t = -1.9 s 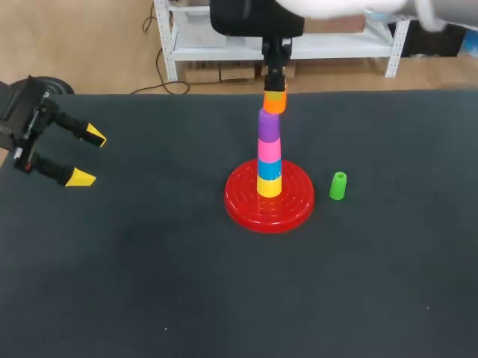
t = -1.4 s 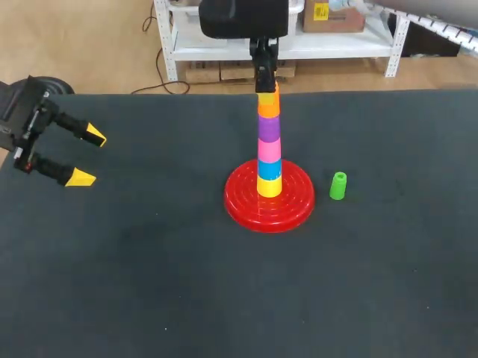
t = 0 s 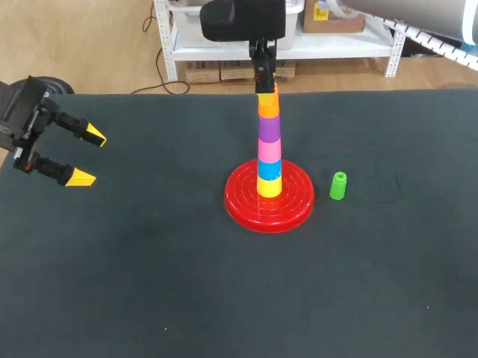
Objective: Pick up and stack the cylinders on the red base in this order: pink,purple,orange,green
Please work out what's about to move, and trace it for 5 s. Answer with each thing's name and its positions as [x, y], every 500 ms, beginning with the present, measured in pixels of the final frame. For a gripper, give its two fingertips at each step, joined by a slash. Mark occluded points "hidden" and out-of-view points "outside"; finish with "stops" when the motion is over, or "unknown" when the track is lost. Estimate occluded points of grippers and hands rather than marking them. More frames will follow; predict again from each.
robot's right gripper: [268, 101]/[268, 90] [269, 107]/[270, 96] [264, 104]/[265, 92] [271, 104]/[277, 68] [331, 133]/[346, 97] [355, 179]/[367, 144] [351, 188]/[357, 155] [340, 193]/[345, 160] [340, 193]/[344, 160] [338, 197]/[342, 165] [337, 196]/[341, 168]

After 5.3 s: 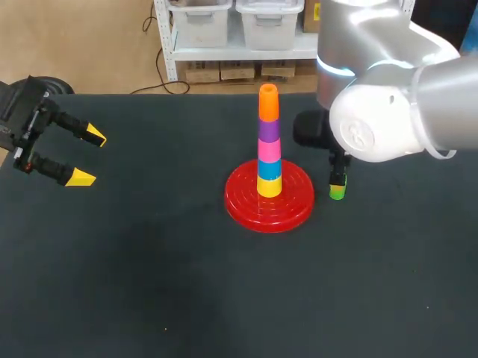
green cylinder: [338, 186] [339, 186] [346, 173] [353, 141] [325, 102] [298, 77] [285, 75] [272, 72] stops
robot's right gripper: [337, 189]/[339, 175] [337, 187]/[338, 178] [344, 177]/[346, 168] [354, 143]/[356, 133] [323, 99]/[325, 88] [292, 71]/[294, 60] [276, 67]/[278, 56] [267, 71]/[268, 60] [267, 77]/[268, 67] [268, 78]/[269, 68] [271, 77]/[272, 68]

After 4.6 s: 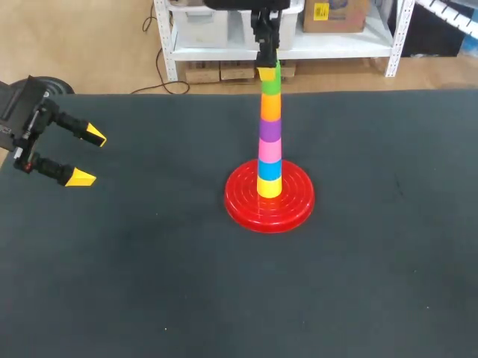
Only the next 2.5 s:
robot's right gripper: [269, 77]/[270, 68] [271, 78]/[272, 69] [269, 76]/[271, 68] [270, 77]/[271, 69] [262, 78]/[264, 61] [288, 80]/[294, 48]

